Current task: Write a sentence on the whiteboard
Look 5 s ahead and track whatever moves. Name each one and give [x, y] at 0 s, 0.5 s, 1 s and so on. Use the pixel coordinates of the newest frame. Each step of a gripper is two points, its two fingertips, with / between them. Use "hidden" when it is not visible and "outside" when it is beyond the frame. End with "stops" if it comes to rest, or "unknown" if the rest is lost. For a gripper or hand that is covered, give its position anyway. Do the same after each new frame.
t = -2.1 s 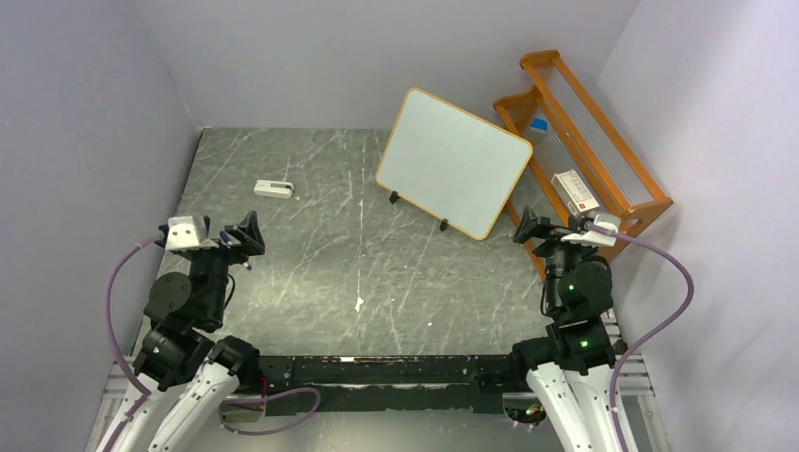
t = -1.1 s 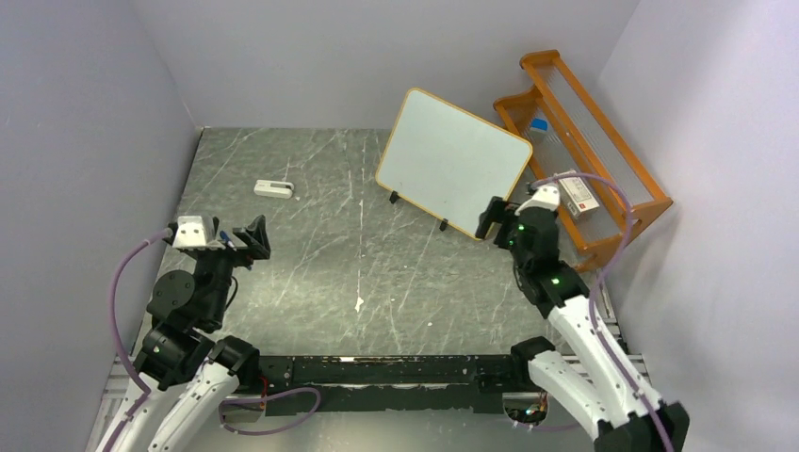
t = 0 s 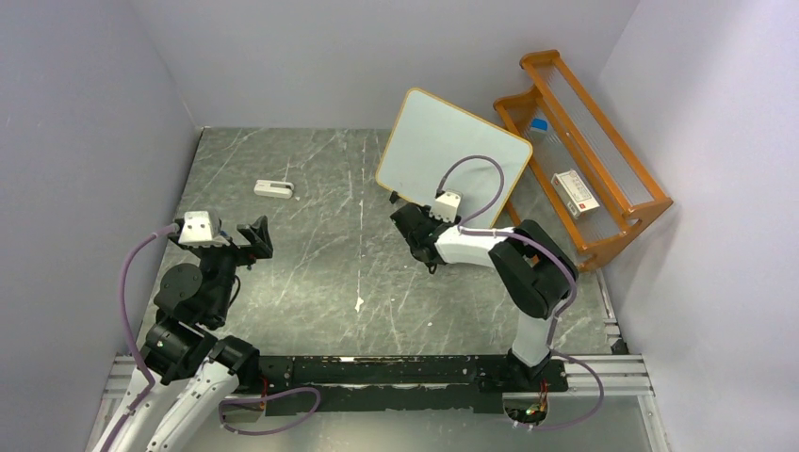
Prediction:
yellow-framed whiteboard: [453, 164] [447, 172] [441, 180] [412, 201] [391, 215] stops
robot's left gripper: [219, 217]/[263, 214] [221, 217]/[264, 214] [221, 217]/[264, 214] [221, 217]/[264, 214] [219, 218]/[262, 214] [215, 218]/[259, 214] [216, 219]/[259, 211] [216, 224]/[258, 210] [198, 239]/[232, 221] [213, 243]/[233, 234] [225, 243]/[235, 239]
robot's right gripper: [432, 231]/[447, 236] [440, 224]/[445, 226] [443, 238]/[446, 239] [428, 263]/[431, 262] [422, 270]/[425, 269] [419, 272]/[426, 270] [412, 261]/[445, 252] [441, 225]/[480, 230] [464, 220]/[504, 224] stops

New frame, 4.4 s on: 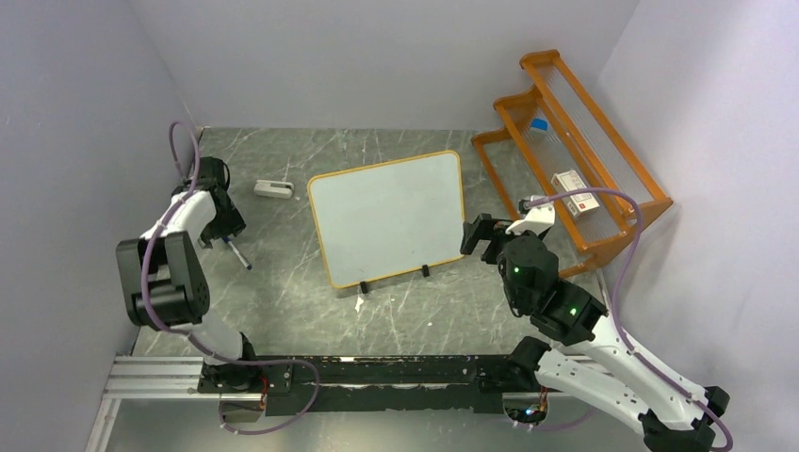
white marker pen: [237, 252] [236, 259] [235, 266] [238, 245] [246, 195] [277, 176] [317, 181] [350, 186] [356, 186] stops
blue marker cap: [225, 237] hidden hidden hidden [227, 165] [257, 157] [296, 161] [331, 166] [336, 167] [338, 167] [340, 172]
robot's left gripper: [211, 246]/[233, 235] [224, 244]/[235, 239] [227, 253]/[229, 252] [223, 231]/[225, 229] [228, 182]/[230, 179] [266, 164]/[266, 162] [310, 167]/[309, 165] [340, 173]/[340, 171] [344, 173]/[344, 172] stops
robot's right gripper: [466, 221]/[507, 225] [466, 221]/[507, 225] [462, 223]/[503, 225] [441, 228]/[479, 222] [410, 223]/[445, 208] [379, 213]/[409, 196] [356, 212]/[384, 194] [352, 198]/[372, 188] [359, 193]/[365, 189] stops

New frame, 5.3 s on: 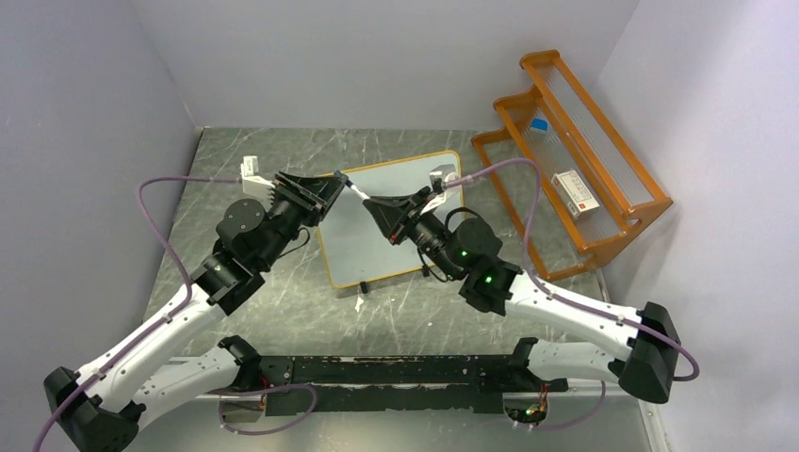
white marker pen: [361, 194] [377, 201] [389, 211] [388, 221] [386, 224] [392, 228] [401, 238] [412, 229] [420, 223] stops
blue marker cap: [341, 177] [357, 192] [370, 208] [368, 219] [366, 224] [350, 226] hidden hidden hidden [267, 255] [267, 255]
robot's left gripper: [341, 182]/[344, 175] [308, 172]/[337, 185] [342, 197]/[357, 231] [366, 207]/[372, 236] [376, 223]/[376, 227] [355, 220]/[357, 225] [319, 204]/[321, 208] [248, 190]/[252, 192] [253, 234]/[257, 234] [260, 253]/[268, 252] [245, 239]/[278, 234]
robot's right gripper: [367, 198]/[370, 196] [399, 186]/[402, 184] [399, 213]/[401, 210] [394, 223]/[396, 220] [392, 223]/[394, 221] [397, 229]/[399, 226] [409, 238]/[411, 235] [417, 228]/[420, 226] [429, 223]/[431, 220] stops

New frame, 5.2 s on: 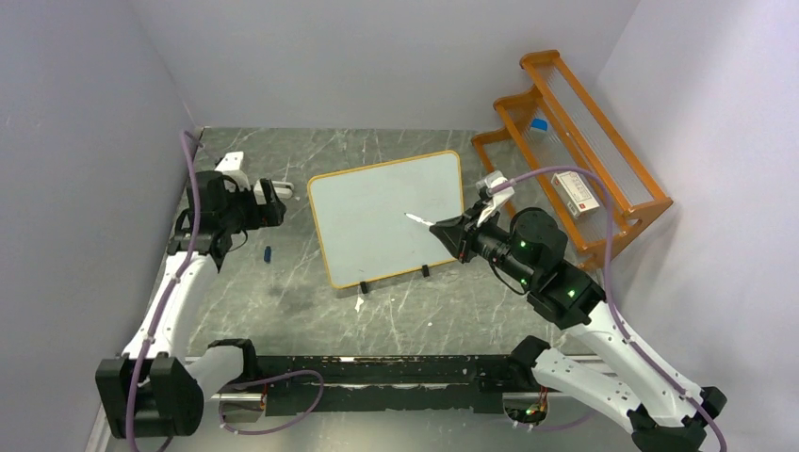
white marker pen: [426, 222] [423, 222] [414, 222] [404, 228] [391, 237] [358, 242] hidden hidden hidden hidden hidden
robot's left gripper: [250, 210]/[284, 207] [291, 182]/[309, 187] [321, 184]/[323, 186] [324, 194]/[324, 195] [321, 205]/[321, 206] stops
robot's right gripper: [432, 225]/[435, 223] [429, 224]/[432, 222] [419, 223]/[422, 221] [411, 225]/[413, 223] [396, 239]/[398, 236] [360, 244]/[363, 242] [338, 231]/[342, 229] [330, 235]/[333, 233] stops

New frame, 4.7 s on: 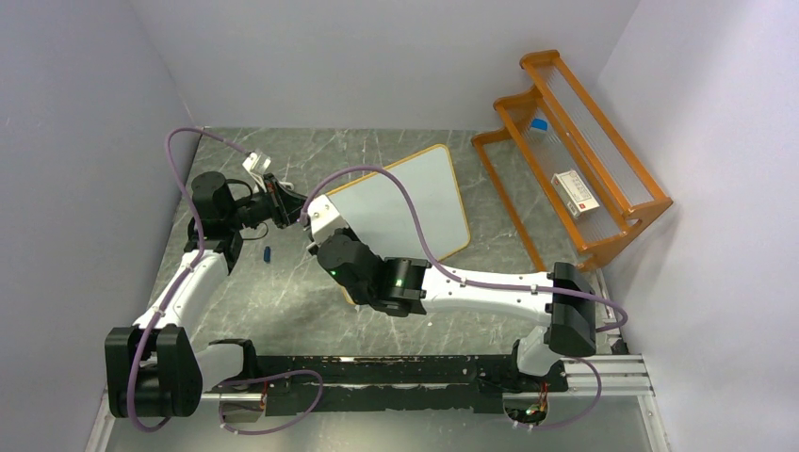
robot's right gripper: [327, 232]/[330, 230] [329, 233]/[332, 231] [333, 238]/[336, 236] [335, 245]/[339, 242] [337, 250]/[341, 247] [336, 242]/[339, 239] [331, 231]/[335, 228] [329, 233]/[333, 230] [329, 232]/[333, 229] stops

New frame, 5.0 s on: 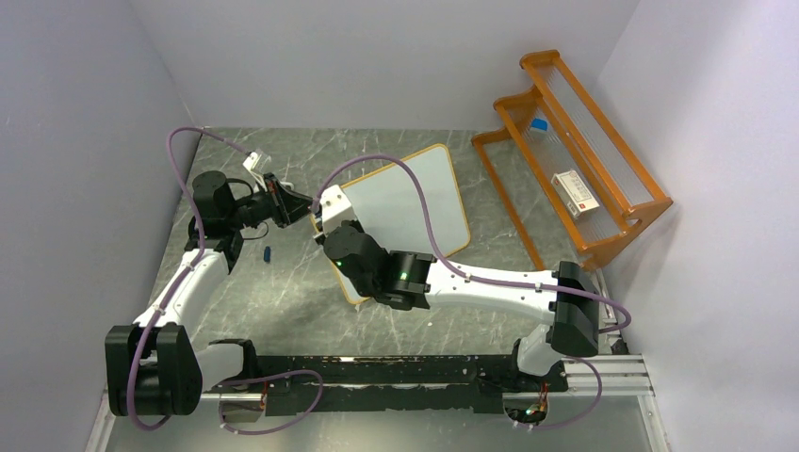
robot's right gripper: [331, 226]/[335, 224] [340, 229]/[344, 227] [341, 234]/[345, 232] [338, 240]/[341, 238] [338, 239]/[342, 237] [343, 237]/[346, 235] [347, 240]/[351, 239] [348, 244]/[351, 242] [346, 248]/[349, 246] stops

